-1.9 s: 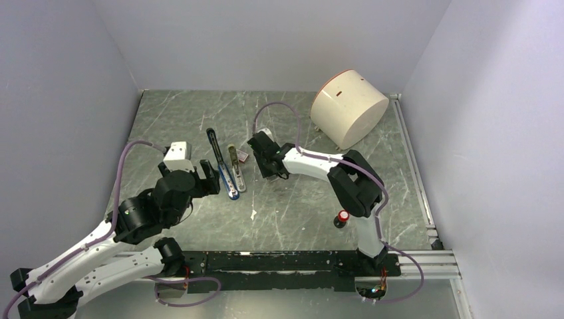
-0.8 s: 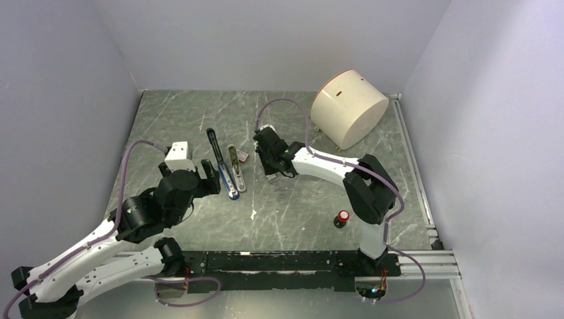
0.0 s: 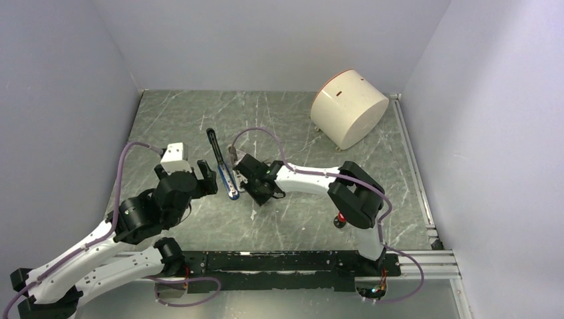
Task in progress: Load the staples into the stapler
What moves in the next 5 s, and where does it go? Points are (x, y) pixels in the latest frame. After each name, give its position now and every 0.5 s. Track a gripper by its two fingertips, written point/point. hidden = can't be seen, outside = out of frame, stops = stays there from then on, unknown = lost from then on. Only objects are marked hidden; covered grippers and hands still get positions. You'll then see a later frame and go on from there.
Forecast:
robot's left gripper: (189, 175)/(215, 172) (189, 175)/(215, 172) (189, 175)/(215, 172) (190, 175)/(216, 172) (190, 175)/(216, 172) (190, 175)/(216, 172) (190, 175)/(216, 172) (190, 175)/(216, 172) (190, 175)/(216, 172) (193, 176)/(218, 174) (213, 194)/(235, 190)
robot's right gripper: (258, 203)/(261, 200) (256, 201)/(265, 195) (257, 194)/(267, 191) (258, 200)/(267, 196) (263, 203)/(271, 199) (267, 206)/(277, 202) (266, 204)/(276, 200) (264, 204)/(273, 201) (265, 202)/(270, 200) (267, 201)/(270, 200) (269, 195)/(272, 195)

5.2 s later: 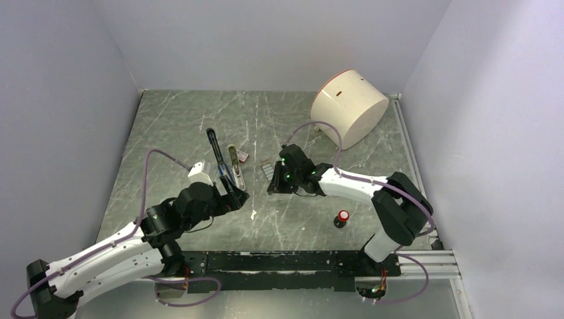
small silver staple strip: (269, 194) (262, 172) (259, 164) (259, 162) (259, 163) (267, 197) (268, 199) hidden hidden hidden hidden
robot's left gripper: (228, 199)/(248, 194) (250, 184)/(263, 176) (260, 169)/(261, 164) (261, 166)/(260, 164) (260, 166)/(259, 164) (241, 170)/(249, 166) (218, 183)/(232, 178) (202, 175)/(220, 170) stops
robot's right gripper: (269, 190)/(271, 190) (262, 167)/(265, 168) (259, 159)/(260, 160) (258, 156)/(259, 157) (258, 158)/(259, 159) (266, 168)/(271, 170) (267, 193)/(278, 191) (264, 195)/(273, 194) stops

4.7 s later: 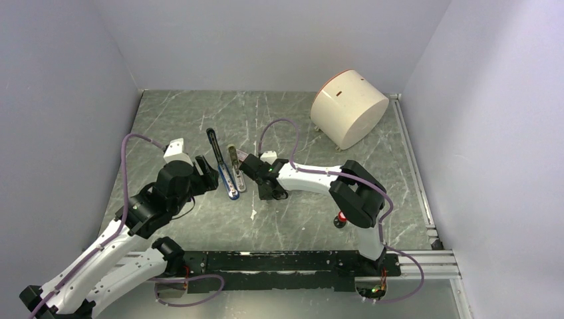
robot's left gripper: (198, 176)/(217, 172) (199, 177)/(217, 173) (194, 174)/(213, 170) (178, 169)/(198, 163) (177, 173)/(197, 167) stops
robot's right gripper: (267, 197)/(271, 196) (267, 196)/(271, 196) (264, 188)/(267, 188) (241, 171)/(244, 170) (237, 175)/(240, 174) stops

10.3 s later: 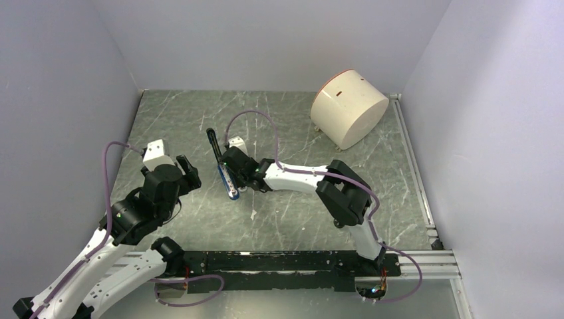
small beige stapler: (237, 168) (237, 168) (237, 168) (237, 168) (237, 168) (237, 168) (250, 174) (259, 183) stops
robot's left gripper: (175, 175)/(196, 169) (178, 176)/(198, 170) (198, 186)/(216, 180) (199, 187)/(220, 180) (201, 187)/(224, 180) (205, 189)/(228, 182) (217, 190)/(234, 186) (237, 204)/(249, 200) (244, 205)/(255, 200) (251, 204)/(254, 203) (257, 202)/(260, 201)
robot's right gripper: (237, 179)/(243, 177) (233, 162)/(250, 157) (235, 160)/(253, 153) (224, 152)/(240, 145) (228, 154)/(239, 150) (229, 153)/(236, 149) (243, 158)/(250, 155) (253, 166)/(261, 163) (252, 169)/(265, 164) (251, 164)/(264, 160) (253, 158)/(265, 155)

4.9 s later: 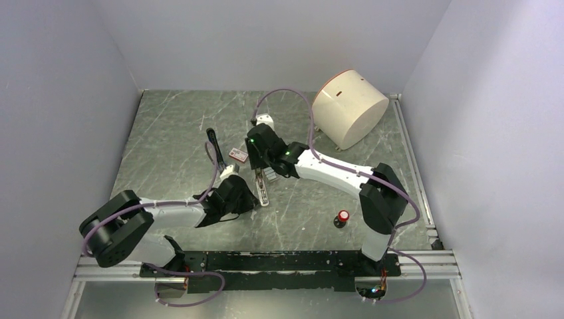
robot's left gripper: (256, 203)/(259, 201) (261, 201)/(263, 200) (261, 201)/(262, 200) (263, 200)/(264, 199) (263, 201)/(264, 200) (264, 200)/(265, 200) (254, 206)/(255, 205) (242, 204)/(247, 202) (230, 197)/(236, 194) (224, 196)/(230, 193) (212, 193)/(219, 189)
robot's right gripper: (252, 159)/(265, 156) (253, 160)/(265, 157) (254, 164)/(261, 162) (261, 170)/(268, 167) (261, 179)/(268, 176) (266, 195)/(273, 192) (266, 202)/(273, 199) (260, 202)/(276, 195) (262, 192)/(269, 190) (263, 190)/(266, 189) (249, 173)/(258, 170)

